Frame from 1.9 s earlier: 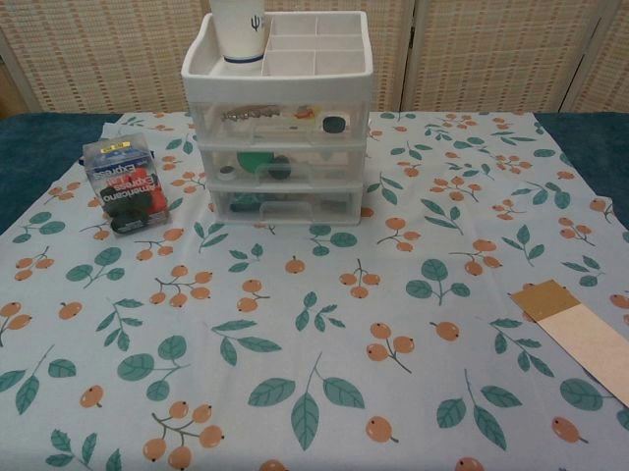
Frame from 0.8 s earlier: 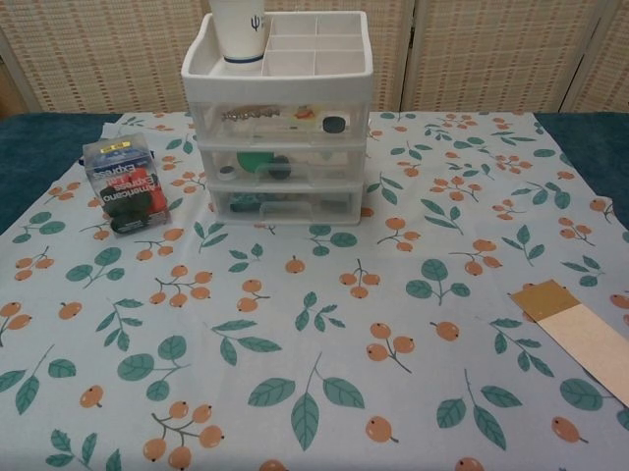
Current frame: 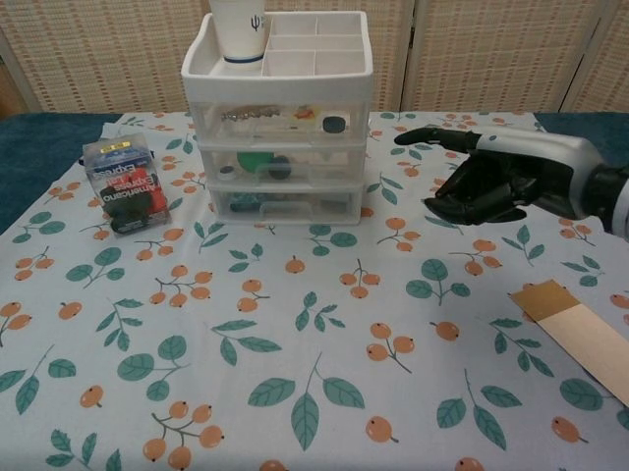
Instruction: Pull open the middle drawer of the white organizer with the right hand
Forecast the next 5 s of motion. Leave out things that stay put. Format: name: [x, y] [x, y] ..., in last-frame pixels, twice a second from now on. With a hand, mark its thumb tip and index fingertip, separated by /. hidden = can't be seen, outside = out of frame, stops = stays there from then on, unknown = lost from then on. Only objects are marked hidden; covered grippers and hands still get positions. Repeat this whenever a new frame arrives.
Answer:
clear plastic drawer: [282, 105] [282, 105] [282, 105] [280, 105] [279, 105] [277, 108] [274, 118] [275, 128] [275, 128] [275, 129] [272, 138]
short wooden pencil: hidden hidden hidden hidden hidden [246, 108] [248, 115] [247, 122] [248, 122] [249, 123] [247, 130]
silver beaded strand: [251, 114] [251, 114] [251, 114] [248, 113] [248, 113] [246, 117] [242, 125] [240, 132] [240, 133] [240, 134] [237, 141]
yellow candy packet: [306, 112] [306, 112] [306, 112] [304, 112] [303, 112] [300, 116] [297, 126] [297, 134] [297, 135] [296, 136] [294, 145]
black bottle cap: [334, 125] [334, 125] [334, 125] [331, 124] [330, 124] [329, 128] [328, 136] [331, 145] [331, 146] [331, 148] [329, 159]
right robot hand: [426, 202]/[396, 140] [329, 176]/[314, 135] [273, 170]/[264, 137] [262, 170]/[255, 139] [257, 171]/[250, 138] [259, 173]/[246, 144] [259, 185]/[242, 154] [274, 200]/[252, 157] [303, 183]/[270, 132] [326, 177]/[291, 135] [340, 181]/[301, 144]

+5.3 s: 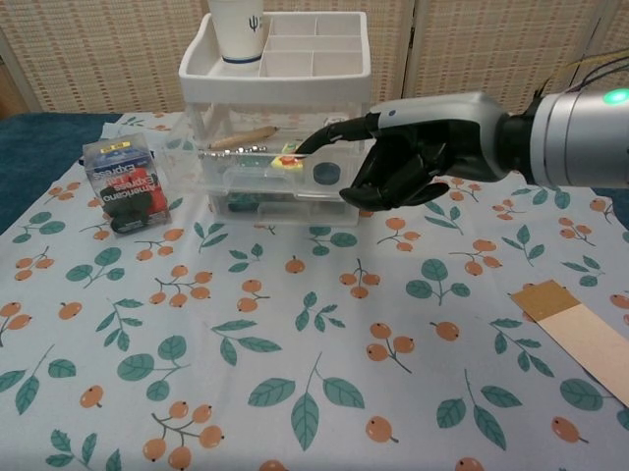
clear plastic drawer: [268, 150] [265, 163] stops
short wooden pencil: [243, 138] [243, 159] [245, 165] [245, 165] [245, 165] [245, 165] [245, 166] [245, 168] [246, 171] [247, 170] [246, 147]
silver beaded strand: [233, 152] [229, 174] [227, 184] [227, 184] [227, 184] [227, 184] [227, 184] [227, 184] [226, 186] stops
yellow candy packet: [291, 156] [290, 166] [296, 170] stops
black bottle cap: [326, 173] [325, 185] stops
right robot hand: [341, 193]/[296, 155] [349, 185]/[295, 141] [340, 111]/[284, 65] [288, 94]/[242, 67] [261, 126]/[216, 104] [259, 157]/[220, 141] [258, 169]/[227, 156] [258, 172]/[235, 159] [258, 173]/[244, 163] [257, 171]/[246, 163] [256, 149]/[246, 141]

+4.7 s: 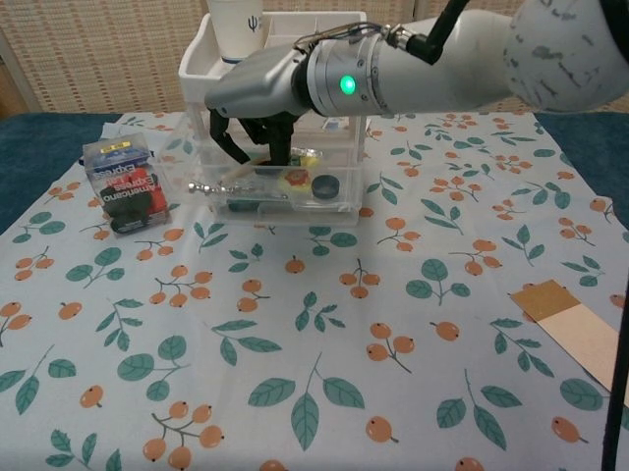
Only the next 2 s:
short wooden pencil: [248, 168] [245, 132] [337, 77] [401, 179] [405, 253]
right robot hand: [257, 170]/[246, 162] [255, 135]/[246, 128] [343, 83]/[332, 72] [406, 185]/[395, 175] [417, 243]/[401, 232]

